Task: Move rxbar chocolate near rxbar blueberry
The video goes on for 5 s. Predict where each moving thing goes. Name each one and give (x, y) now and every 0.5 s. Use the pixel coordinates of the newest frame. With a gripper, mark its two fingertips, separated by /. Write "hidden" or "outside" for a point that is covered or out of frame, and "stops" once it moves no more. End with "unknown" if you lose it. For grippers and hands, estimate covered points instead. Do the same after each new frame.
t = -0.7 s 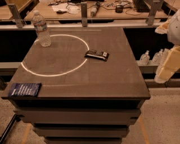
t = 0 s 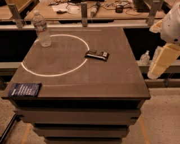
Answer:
black rxbar chocolate bar: (97, 55) (97, 55) (97, 55) (97, 55) (97, 55) (97, 55) (97, 55) (95, 58) (94, 58) (94, 57) (92, 53)
robot gripper: (152, 76)/(151, 30) (132, 70)/(135, 31) (113, 63)/(119, 33) (105, 64)/(112, 36) (97, 65)/(105, 39) (92, 66)/(100, 43) (93, 66)/(99, 48) (93, 63)/(97, 53) (94, 62)/(96, 54) (95, 60)/(96, 53) (93, 57)/(94, 49)

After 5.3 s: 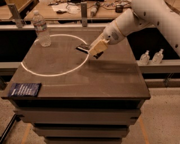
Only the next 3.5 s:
black rxbar chocolate bar: (89, 51) (82, 54) (74, 60) (65, 67) (59, 73) (57, 76) stops
robot gripper: (91, 54)/(92, 46) (84, 57)/(85, 49) (75, 64)/(77, 55) (67, 72)/(68, 62) (61, 78)/(62, 68) (59, 81)/(60, 70) stops

